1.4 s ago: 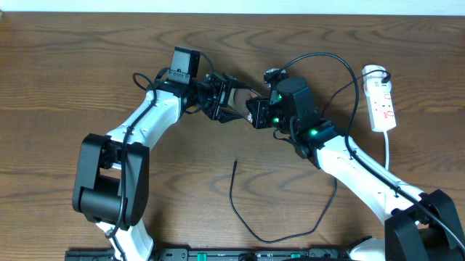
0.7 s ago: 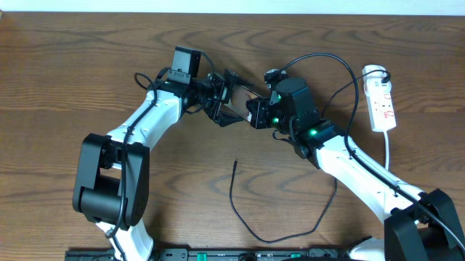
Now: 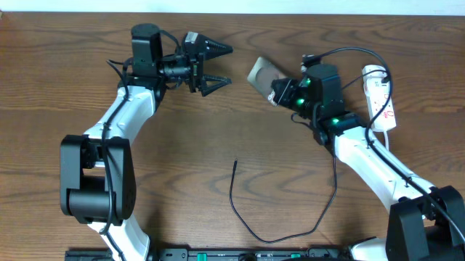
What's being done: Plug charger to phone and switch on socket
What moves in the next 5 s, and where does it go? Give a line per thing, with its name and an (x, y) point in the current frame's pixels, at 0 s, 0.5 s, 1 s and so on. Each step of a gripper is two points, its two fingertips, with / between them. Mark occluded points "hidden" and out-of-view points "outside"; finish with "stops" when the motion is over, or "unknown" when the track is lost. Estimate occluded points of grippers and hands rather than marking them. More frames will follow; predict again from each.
Galaxy smartphone: (270, 82) (256, 73) (243, 65) (232, 59) (229, 61) (226, 64) (225, 67) (220, 66) (192, 67) (161, 72) (159, 78)
robot's left gripper: (229, 77)/(232, 50) (222, 71)/(226, 49) (217, 62)/(222, 40) (213, 56)/(215, 31) (217, 53)/(218, 31) (217, 43)/(217, 41) (217, 43)/(217, 42) (216, 43)/(216, 41) (178, 37)/(178, 36) (161, 41)/(161, 40) (164, 46)/(163, 45)
robot's right gripper: (276, 82)/(276, 82) (273, 64)/(273, 64) (247, 63)/(247, 63) (240, 65)/(240, 65) (234, 67)/(234, 67) (232, 70)/(232, 70) (231, 70)/(231, 71) (230, 53)/(229, 83) (241, 50)/(247, 73) (237, 96)/(258, 110) (216, 156)/(247, 159)

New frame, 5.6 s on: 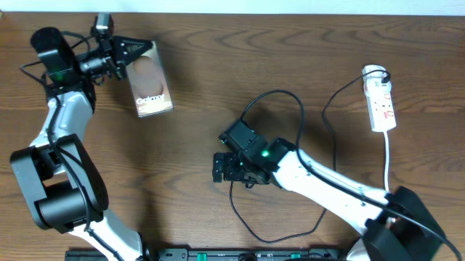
black charger cable: (308, 169) (308, 169) (308, 169) (308, 169) (308, 169) (308, 169) (308, 169) (306, 168) (293, 165) (288, 165) (283, 159)
robot's right gripper: (214, 173)/(247, 176) (215, 181)/(244, 185) (221, 174)/(246, 180) (225, 173)/(248, 178) (226, 171)/(242, 175) (232, 171)/(238, 173) (236, 172)/(239, 173) (233, 172)/(233, 172) (189, 166)/(189, 166) (184, 173)/(184, 173) (175, 159)/(175, 159)

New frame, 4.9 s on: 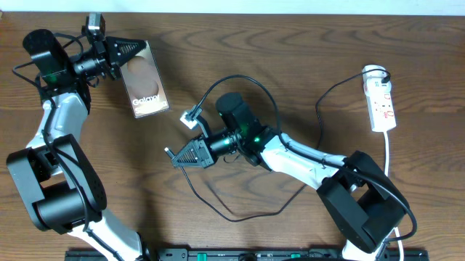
Galaxy smartphone: (144, 79) (145, 74) (148, 70) (154, 67) (161, 64) (165, 63) (170, 65) (171, 66) stops
black charger cable: (283, 160) (283, 150) (286, 147) (287, 147) (286, 146) (284, 144) stops
robot's left gripper: (145, 45)/(145, 44) (142, 40)/(142, 39) (143, 35)/(143, 34) (144, 33)/(144, 32) (161, 29)/(161, 28) (160, 27)/(160, 27) (167, 30)/(167, 30) (168, 31)/(168, 30) (169, 31)/(169, 30) (173, 31)/(173, 31) (173, 31)/(173, 31)
robot's right gripper: (175, 161)/(175, 161) (184, 134)/(184, 134) (193, 123)/(193, 123) (195, 126)/(195, 126) (188, 128)/(188, 128) (187, 123)/(187, 123) (187, 120)/(187, 120) stops

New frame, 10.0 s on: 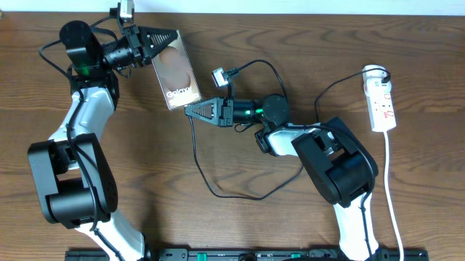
Galaxy smartphone: (176, 70) (176, 68) (176, 67) (176, 67) (175, 67) (173, 71) (161, 71) (155, 77) (157, 91) (159, 109) (159, 120)
black charger cable: (284, 142) (284, 142) (284, 141) (284, 141) (285, 142) (283, 142) (279, 142) (277, 143) (279, 148) (280, 155) (281, 159)
robot's left gripper: (178, 35)/(178, 35) (177, 34)/(177, 34) (176, 33)/(176, 33) (176, 33)/(176, 32) (179, 35)/(179, 35) (182, 38)/(182, 38) (156, 36)/(156, 35) (152, 40)/(151, 40) (156, 58)/(156, 57) (157, 84)/(157, 83) (154, 95)/(154, 94)
robot's right gripper: (188, 110)/(188, 110) (188, 108)/(188, 108) (188, 107)/(188, 107) (188, 106)/(188, 106) (192, 96)/(191, 96) (197, 88)/(195, 89) stops

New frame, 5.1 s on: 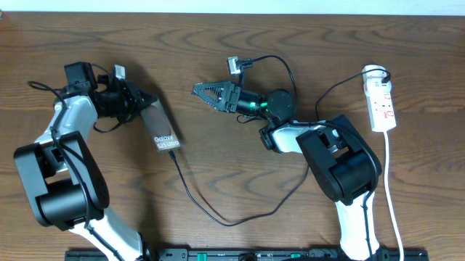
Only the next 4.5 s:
Galaxy smartphone: (159, 123) (162, 131) (163, 134) (165, 136) stops
robot's left gripper: (154, 99)/(155, 98) (157, 110)/(157, 109) (157, 116)/(157, 115) (157, 119)/(157, 118) stops

